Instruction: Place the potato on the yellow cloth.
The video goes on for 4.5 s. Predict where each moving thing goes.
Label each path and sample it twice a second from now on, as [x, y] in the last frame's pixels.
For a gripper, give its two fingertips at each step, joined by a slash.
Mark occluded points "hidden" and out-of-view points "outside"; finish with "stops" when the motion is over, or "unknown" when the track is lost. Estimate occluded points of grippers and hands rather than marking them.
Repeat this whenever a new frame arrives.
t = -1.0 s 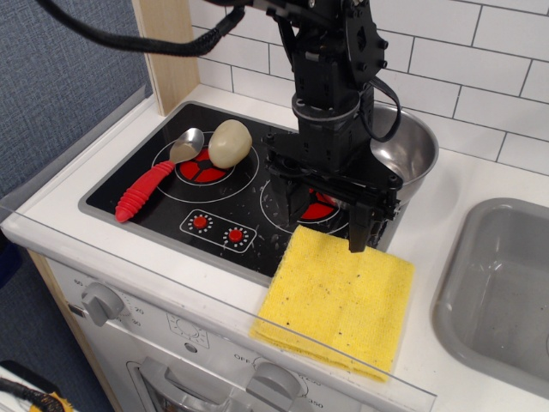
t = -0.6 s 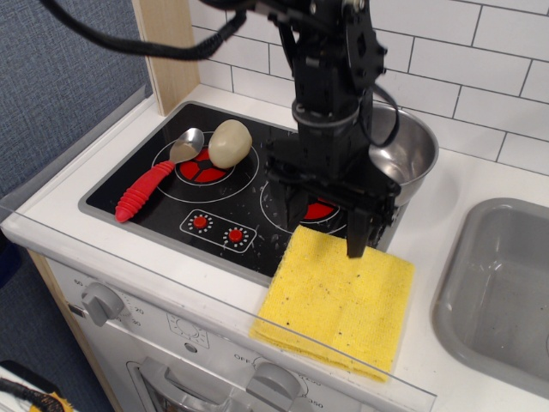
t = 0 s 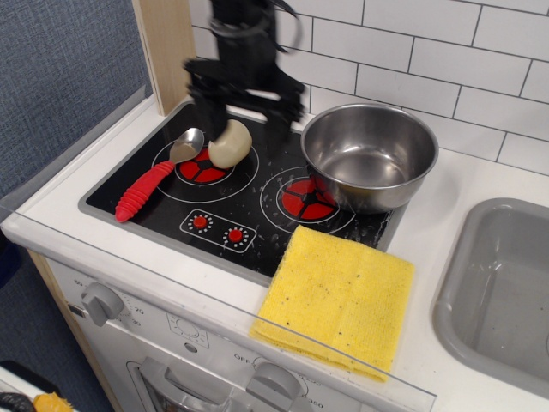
beige potato: [230, 143] [231, 144] [234, 145] [251, 145] [302, 187] [324, 236] [340, 276] [347, 276] stops
black robot gripper: [214, 139]/[272, 154] [201, 136]/[258, 149] [204, 154]/[258, 167] [221, 154]/[275, 167] [269, 193]/[331, 215] [286, 238]/[352, 266] [293, 266]/[363, 300] [282, 221]/[356, 254] [274, 209]/[349, 240] [274, 209]/[347, 240]

